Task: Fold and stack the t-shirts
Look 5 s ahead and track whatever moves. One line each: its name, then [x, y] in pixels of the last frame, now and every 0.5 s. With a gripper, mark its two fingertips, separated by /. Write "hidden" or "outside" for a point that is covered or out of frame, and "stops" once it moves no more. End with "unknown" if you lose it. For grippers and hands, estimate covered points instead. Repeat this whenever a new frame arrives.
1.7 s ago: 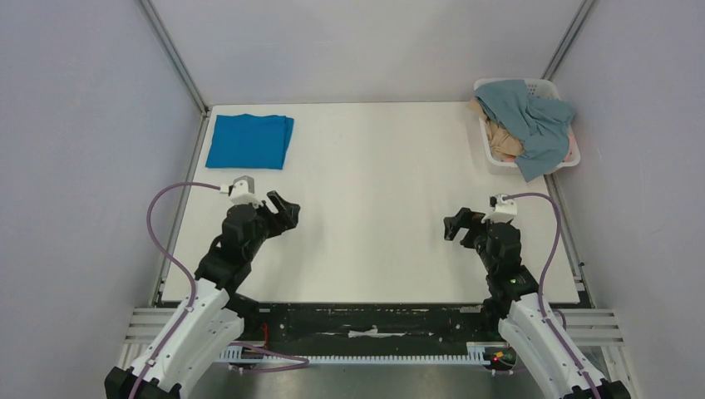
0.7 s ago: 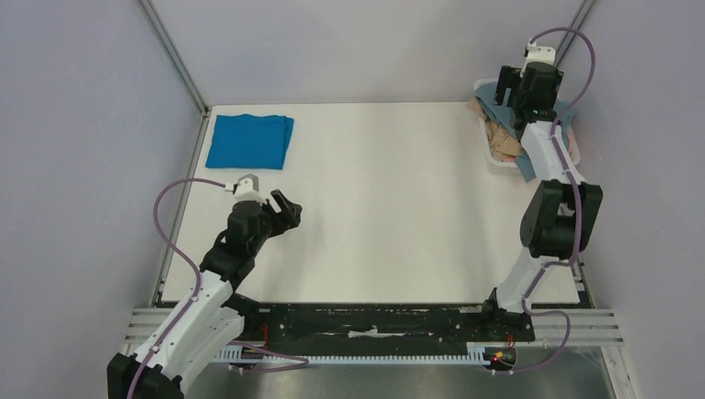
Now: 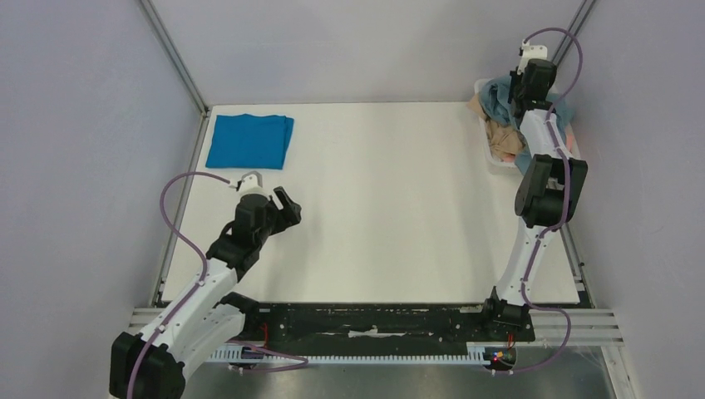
grey-blue t-shirt: [529, 118] [465, 161] [401, 205] [378, 226] [380, 224] [382, 223] [382, 221] [381, 218] [376, 202] [364, 178] [380, 210]
robot's left gripper: [275, 215]/[298, 206] [270, 212]/[293, 203] [262, 221]/[284, 209] [276, 242]/[297, 230] [304, 266]/[323, 260] [312, 252]/[312, 252] [308, 248]/[308, 248] [305, 246]/[305, 246] [285, 168]/[285, 168] [164, 145]/[164, 145] [162, 142]/[162, 142]
robot's right gripper: [520, 89]/[521, 89] [457, 15]/[460, 15] [409, 115]/[413, 114] [421, 171]/[453, 168] [449, 206]/[482, 210] [468, 210]/[500, 221] [456, 205]/[477, 211] [460, 196]/[461, 196] [479, 137]/[480, 137] [540, 95]/[541, 95] [556, 90]/[557, 90]

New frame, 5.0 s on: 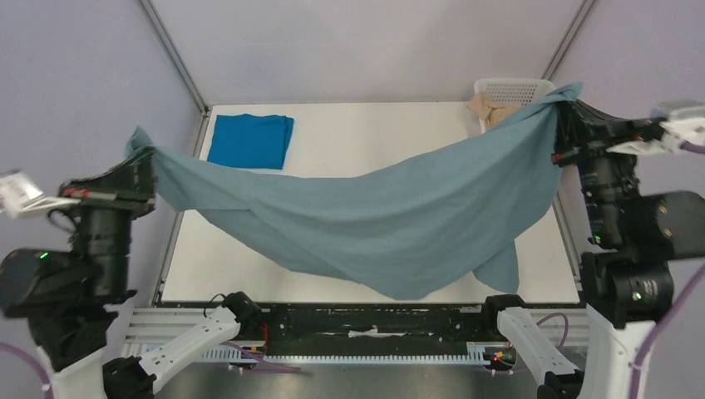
grey-blue t-shirt: [381, 211] [382, 207] [384, 203] [384, 202] [384, 202] [384, 201] [384, 201] [374, 191] [351, 222] [328, 253] [355, 247]
robot's left gripper: [153, 144]/[153, 144] [261, 197]/[261, 197] [269, 198]/[269, 198] [267, 210]/[267, 210] [267, 212]/[267, 212] [266, 211]/[266, 211] [265, 207]/[265, 207] [245, 143]/[245, 143] [166, 144]/[166, 144] [79, 181]/[79, 181] [242, 92]/[242, 92]
robot's right gripper: [564, 90]/[565, 90] [452, 153]/[453, 153] [428, 112]/[456, 111] [421, 213]/[452, 207] [418, 263]/[441, 254] [418, 256]/[430, 253] [431, 237]/[431, 237] [453, 144]/[454, 144] [501, 138]/[502, 138] [555, 165]/[555, 165] [480, 136]/[481, 136]

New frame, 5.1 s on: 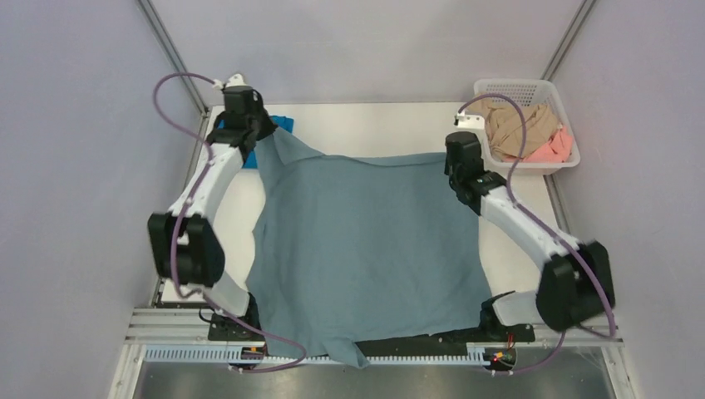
grey-blue t-shirt: [368, 248] [367, 249] [367, 250] [367, 250] [370, 236] [370, 229] stops
robot's left gripper: [271, 122]/[272, 121] [284, 141]/[305, 133] [291, 165]/[315, 158] [301, 172]/[322, 164] [324, 139]/[342, 130] [318, 147]/[339, 140] [305, 201]/[327, 193] [306, 205]/[326, 196] [306, 206]/[325, 196] [304, 209]/[324, 199] [302, 214]/[322, 203]
robot's right gripper: [459, 157]/[462, 157] [436, 169]/[467, 172] [430, 208]/[461, 213] [422, 207]/[452, 210] [426, 207]/[455, 208] [429, 204]/[459, 205] [367, 154]/[394, 145] [328, 132]/[344, 123] [327, 132]/[337, 128] [336, 134]/[338, 134] [348, 122]/[349, 122]

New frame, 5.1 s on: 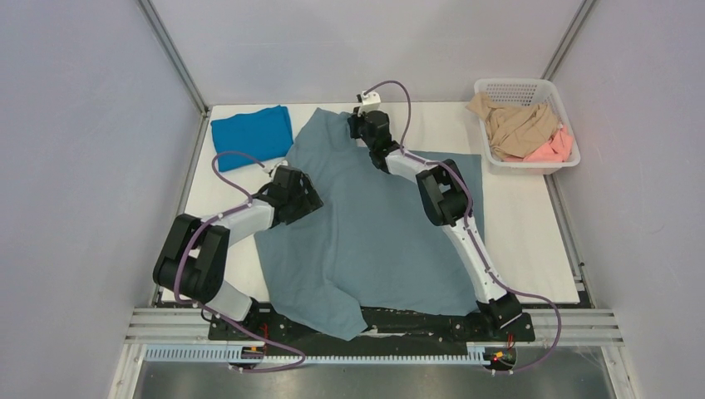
grey-blue t-shirt: [368, 229] [368, 229] [368, 229] [369, 225] [371, 203] stops
robot's left gripper: [302, 214]/[321, 204] [300, 215]/[320, 205] [307, 188]/[328, 178] [313, 174]/[332, 164] [318, 147]/[336, 137] [314, 188]/[337, 183] [307, 274]/[328, 273] [303, 293]/[321, 292] [313, 290]/[313, 290] [310, 300]/[310, 300] [311, 300]/[311, 300]
robot's right gripper: [351, 117]/[352, 117] [360, 115]/[386, 107] [403, 185]/[432, 181] [410, 183]/[438, 181] [408, 159]/[436, 156] [426, 174]/[457, 176] [428, 203]/[456, 204] [428, 206]/[456, 208] [437, 210]/[466, 215] [456, 241]/[486, 253] [460, 250]/[486, 266]

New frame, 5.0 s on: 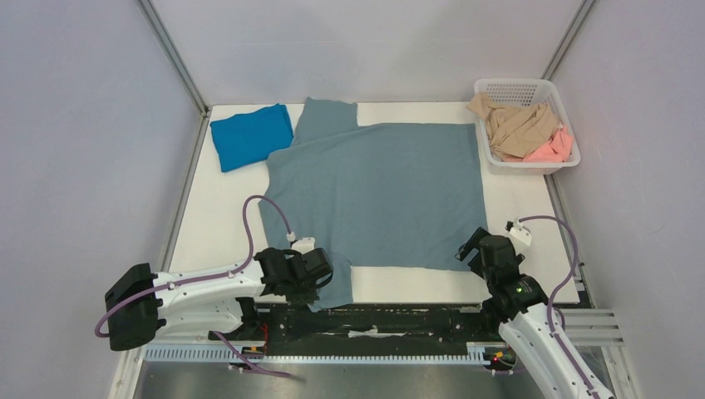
grey-blue t-shirt: [370, 198] [371, 197] [371, 195] [370, 188] [369, 179] [369, 174] stops
robot's left gripper: [311, 299]/[311, 299] [311, 299]/[311, 299] [322, 277]/[322, 277] [320, 237]/[320, 237] [310, 208]/[310, 208] [307, 190]/[307, 190] [296, 176]/[312, 166] [301, 192]/[320, 182] [317, 209]/[337, 201] [309, 147]/[327, 138] [308, 175]/[327, 167]
robot's right gripper: [460, 249]/[485, 265] [469, 259]/[472, 260] [466, 252]/[467, 252] [466, 227]/[466, 227] [470, 211]/[470, 211] [470, 199]/[470, 199] [460, 187]/[479, 195] [421, 189]/[450, 192] [406, 211]/[434, 210] [410, 213]/[438, 211] [413, 210]/[441, 208]

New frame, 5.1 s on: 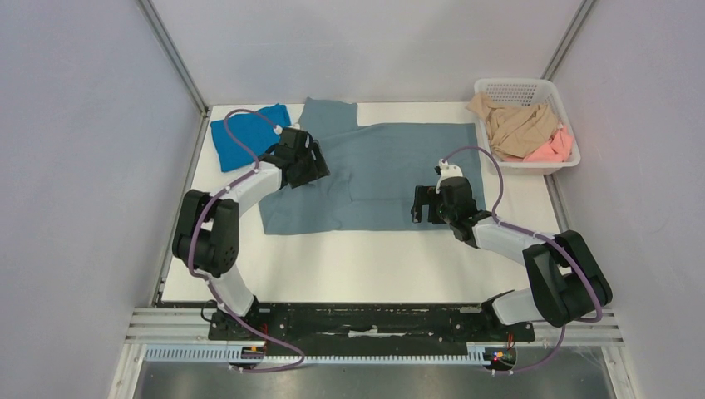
grey-blue t-shirt: [369, 173] [369, 172] [369, 172] [369, 186] [369, 209] [370, 223] [372, 231] stops
robot's left gripper: [308, 180]/[328, 172] [309, 160]/[327, 152] [307, 173]/[326, 165] [312, 213]/[330, 206] [312, 253]/[330, 245] [306, 270]/[326, 263] [300, 267]/[321, 260] [301, 210]/[328, 202] [306, 135]/[329, 127] [310, 131]/[331, 123] [324, 129]/[343, 121]
robot's right gripper: [413, 210]/[441, 208] [415, 209]/[443, 208] [417, 206]/[446, 205] [420, 216]/[448, 217] [423, 248]/[451, 250] [425, 267]/[452, 270] [430, 265]/[458, 269] [422, 204]/[451, 206] [428, 180]/[461, 182] [436, 186]/[469, 187] [434, 187]/[467, 188]

